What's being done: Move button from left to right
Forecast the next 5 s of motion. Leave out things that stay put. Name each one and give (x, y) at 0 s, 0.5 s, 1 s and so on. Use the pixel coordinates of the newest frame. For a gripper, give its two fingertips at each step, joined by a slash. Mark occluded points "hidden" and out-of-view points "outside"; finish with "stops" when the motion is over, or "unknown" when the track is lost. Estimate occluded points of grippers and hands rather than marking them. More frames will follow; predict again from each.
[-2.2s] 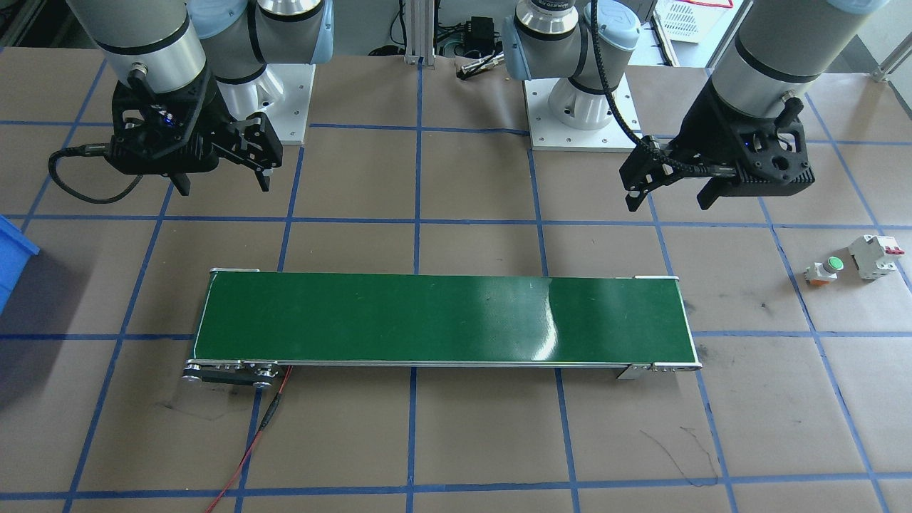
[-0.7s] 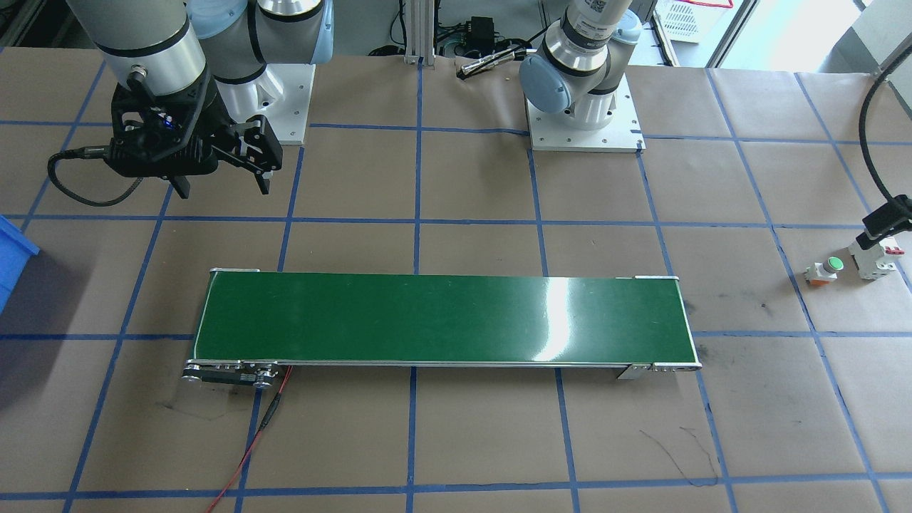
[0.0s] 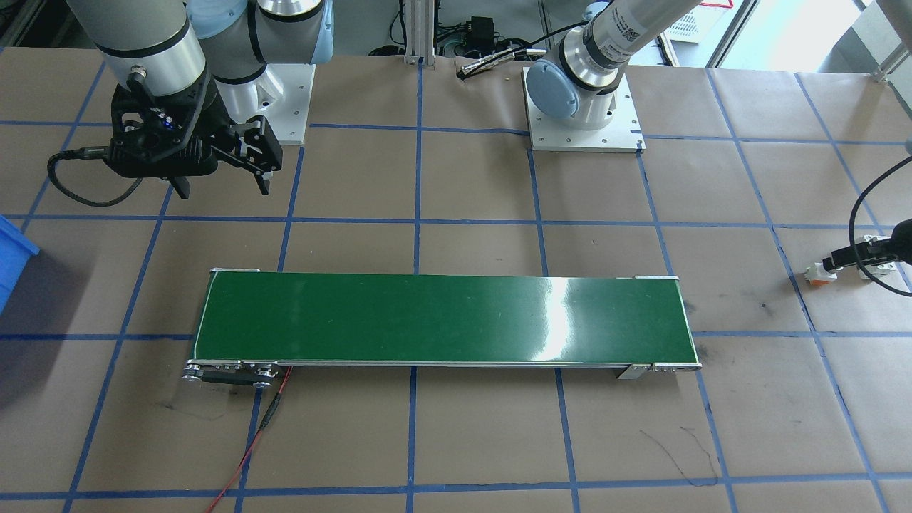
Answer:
green push button with white and orange base: (822, 272) (822, 272) (822, 272) (820, 272) (812, 272) (804, 272) (777, 283) (711, 317) (682, 320) (662, 320) (645, 321)
robot's left gripper: (873, 259)/(830, 264) (848, 266)/(807, 270) (838, 273)/(805, 273) (820, 271)/(820, 271) (839, 263)/(839, 263) (841, 246)/(841, 246) (761, 283)/(761, 283) (702, 316)/(702, 316) (684, 320)/(684, 320) (703, 316)/(653, 312) (706, 288)/(652, 288)

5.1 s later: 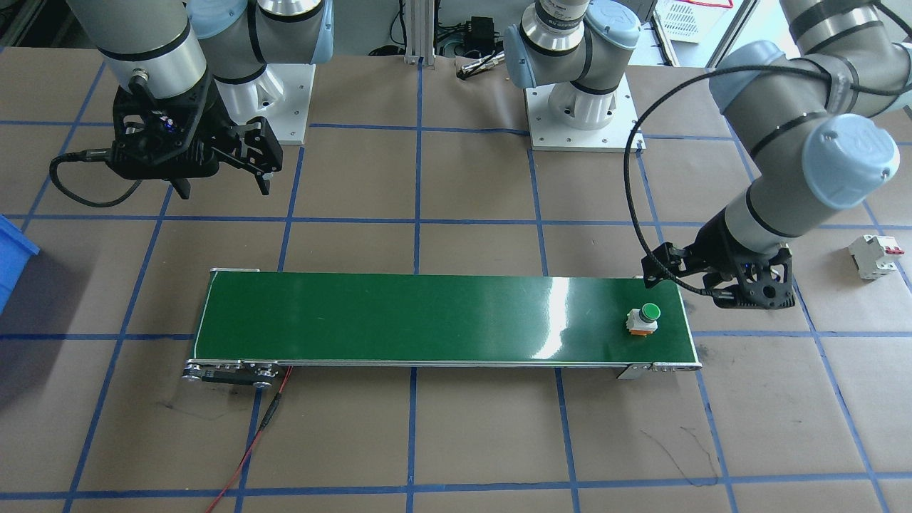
green push button with white and orange base: (643, 321) (614, 320) (585, 319) (555, 319) (526, 318) (497, 318) (468, 318) (440, 317) (412, 317) (384, 316) (355, 316)
robot's left gripper: (704, 283)/(649, 282) (691, 225)/(631, 226) (690, 208)/(629, 209) (686, 203)/(624, 202) stops
robot's right gripper: (265, 191)/(190, 194) (265, 191)/(190, 194) (266, 193)/(192, 198) (277, 254)/(208, 260) (292, 295)/(227, 303) (302, 307)/(239, 314) (323, 309)/(263, 314) (327, 309)/(269, 309) (331, 309)/(273, 307) (345, 307)/(286, 305) (356, 318)/(299, 316)

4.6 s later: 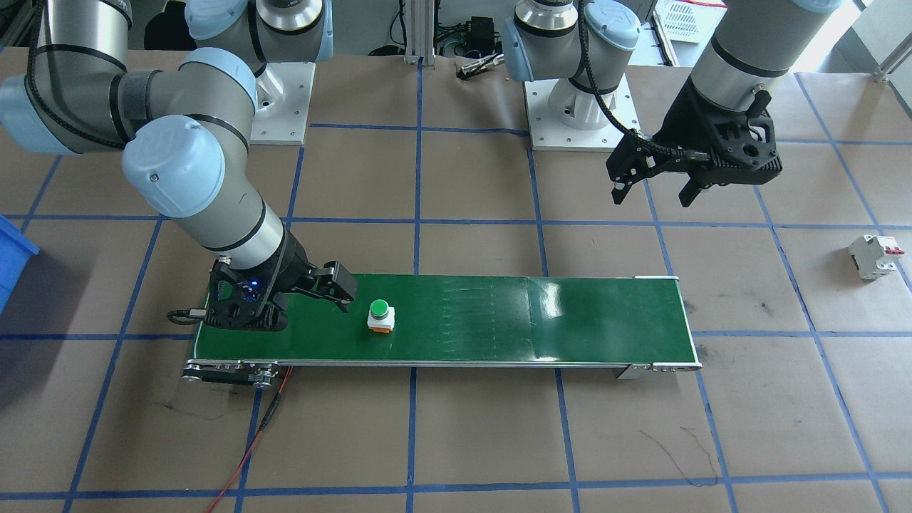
green push button with white and orange base: (380, 316) (352, 316) (325, 316) (241, 316) (140, 316) (39, 316) hidden hidden hidden hidden hidden
robot's right gripper: (346, 307)/(288, 306) (357, 319)/(300, 317) (345, 323)/(294, 321) (311, 323)/(311, 323) (251, 331)/(251, 331) (71, 328)/(71, 328) outside outside outside outside outside

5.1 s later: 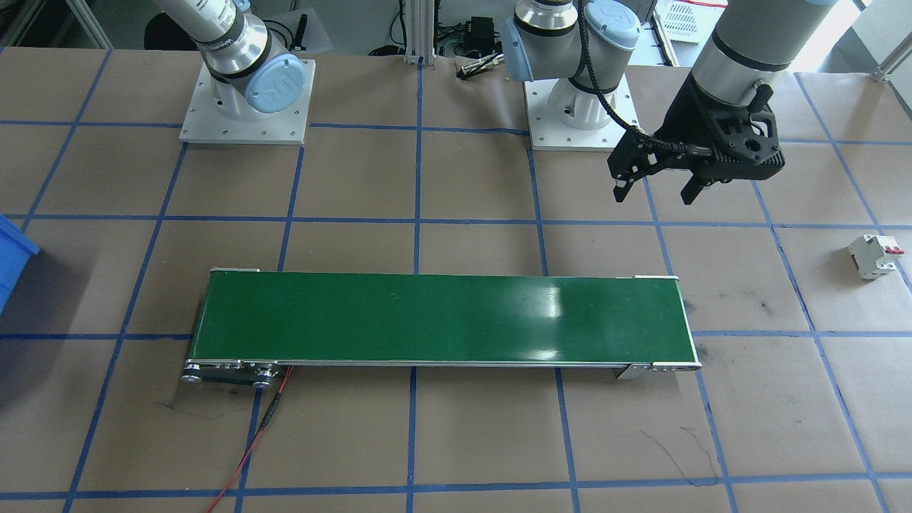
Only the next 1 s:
robot's right gripper: outside outside (10, 180)/outside

